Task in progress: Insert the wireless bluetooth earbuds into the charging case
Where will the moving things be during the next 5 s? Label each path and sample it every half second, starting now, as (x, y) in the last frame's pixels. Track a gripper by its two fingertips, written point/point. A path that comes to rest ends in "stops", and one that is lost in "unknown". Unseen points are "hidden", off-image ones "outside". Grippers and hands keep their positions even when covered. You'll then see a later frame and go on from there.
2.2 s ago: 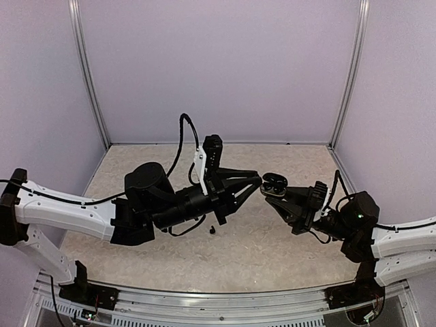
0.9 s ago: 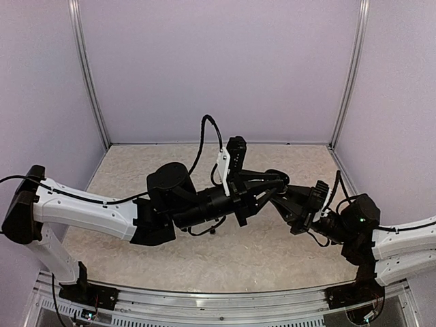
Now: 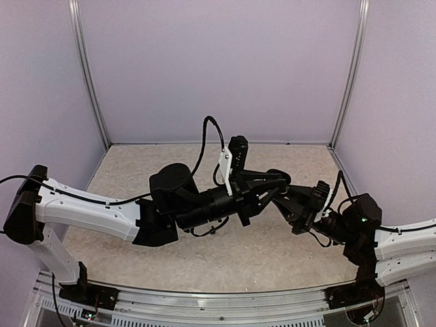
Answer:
black charging case: (278, 182) (278, 181) (278, 181) (278, 181) (279, 180) (279, 180) (279, 181) (276, 184) (273, 187) (286, 178) (291, 184)
robot's left gripper: (280, 178)/(284, 182) (279, 177)/(283, 182) (279, 177)/(283, 181) (276, 174)/(282, 178) (277, 174)/(283, 177) (278, 175)/(284, 178) (279, 177)/(285, 181) (276, 182)/(283, 188) (271, 183)/(285, 197) (223, 171)/(251, 197) (196, 199)/(215, 210)
robot's right gripper: (270, 195)/(274, 186) (270, 195)/(274, 185) (269, 194)/(274, 186) (271, 193)/(276, 185) (271, 192)/(276, 184) (272, 192)/(277, 184) (271, 192)/(276, 184) (269, 196)/(274, 188) (267, 199)/(272, 191) (278, 190)/(283, 182) (285, 199)/(288, 191)

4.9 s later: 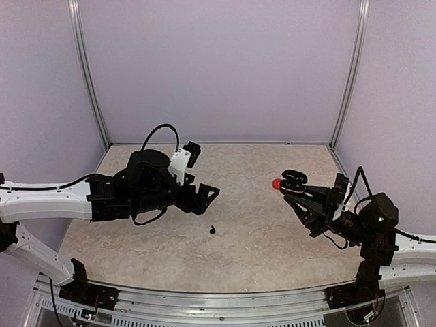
black charging case: (293, 182) (287, 190) (288, 191) (291, 189) (291, 189) (291, 190) (291, 190) (291, 190) (291, 190) (283, 197) (272, 203)
black earbud: (297, 185) (292, 192) (292, 193) (295, 191) (295, 192) (296, 192) (295, 192) (295, 192) (295, 193) (287, 200) (278, 204)
black earbud: (213, 230) (213, 230) hidden hidden (208, 230) (208, 230) (208, 230) (208, 230) (208, 229) (213, 204) (221, 191)
robot's left gripper: (194, 180)/(218, 192) (197, 229)/(212, 237) (206, 233)/(220, 237) (201, 229)/(209, 232) (194, 229)/(202, 234) (202, 219)/(212, 221) (203, 224)/(212, 226) (203, 226)/(210, 228) (204, 226)/(209, 228) (205, 199)/(209, 201) (219, 183)/(223, 188)
robot's right gripper: (287, 195)/(290, 187) (283, 202)/(286, 195) (283, 202)/(286, 195) (286, 200)/(290, 193) (286, 201)/(290, 194) (287, 201)/(290, 194) (287, 201)/(290, 194) (287, 202)/(290, 194) (286, 202)/(289, 195) (281, 206)/(284, 199) (269, 215)/(271, 207)

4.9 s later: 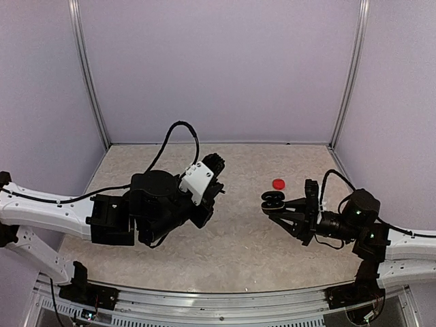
black charging case: (273, 202) (266, 206) (262, 208) (261, 209) (260, 209) (259, 210) (259, 213) (259, 212) (261, 207) (267, 207) (266, 209)
black earbud: (221, 191) hidden hidden hidden hidden hidden hidden hidden (257, 212) (262, 210) (262, 211)
robot's left gripper: (217, 182)/(221, 186) (243, 201)/(246, 207) (248, 202)/(250, 207) (248, 202)/(250, 208) (249, 203)/(252, 209) (251, 205)/(253, 211) (252, 211)/(254, 217) (254, 211)/(257, 221) (259, 217)/(263, 232) (229, 175)/(242, 194) (232, 179)/(243, 199)
robot's right gripper: (270, 214)/(272, 207) (263, 218)/(264, 211) (261, 222)/(261, 215) (260, 223)/(260, 216) (259, 225)/(259, 218) (259, 225)/(259, 218) (259, 228)/(258, 221) (260, 227)/(259, 220) (261, 221)/(260, 214) (266, 217)/(266, 208) (263, 224)/(262, 215)

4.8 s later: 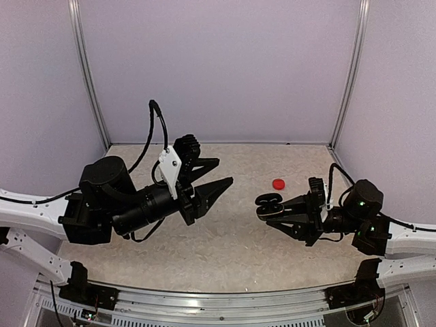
black charging case: (270, 206) (262, 211) (255, 215) (255, 217) (255, 216) (256, 216) (256, 220) (259, 214) (275, 194) (283, 192) (282, 195)
black earbud: (275, 207) (268, 211) (262, 215) hidden hidden (262, 215) hidden hidden hidden hidden hidden
black earbud: (265, 209) (258, 214) (252, 218) hidden hidden (252, 219) hidden hidden hidden hidden hidden
robot's left gripper: (219, 163)/(232, 181) (241, 189)/(251, 208) (248, 196)/(256, 216) (252, 192)/(261, 212) (258, 196)/(266, 219) (254, 196)/(263, 229) (262, 214)/(268, 246) (253, 208)/(264, 244) (217, 175)/(243, 205) (206, 182)/(232, 209) (196, 177)/(224, 202)
robot's right gripper: (268, 220)/(267, 211) (259, 225)/(258, 216) (256, 231)/(254, 222) (256, 232)/(254, 222) (256, 233)/(254, 224) (256, 230)/(255, 221) (259, 232)/(257, 223) (257, 226)/(257, 218) (273, 193)/(275, 191) (282, 201)/(285, 202) (278, 199)/(281, 201)

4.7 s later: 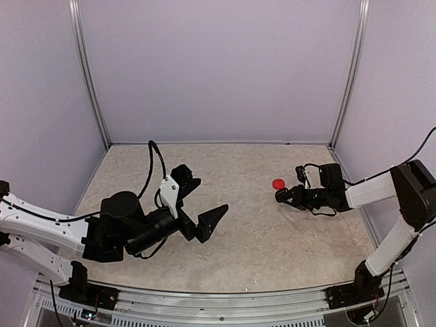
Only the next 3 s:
robot's left gripper: (200, 181)/(227, 206) (193, 176)/(222, 201) (187, 180)/(216, 204) (178, 172)/(206, 188) (165, 160)/(192, 165) (148, 187)/(172, 185) unknown
robot's right gripper: (280, 198)/(283, 200) (277, 198)/(281, 200) (278, 197)/(286, 200) (284, 192)/(298, 197) (291, 165)/(308, 167) (295, 174)/(312, 172) unknown

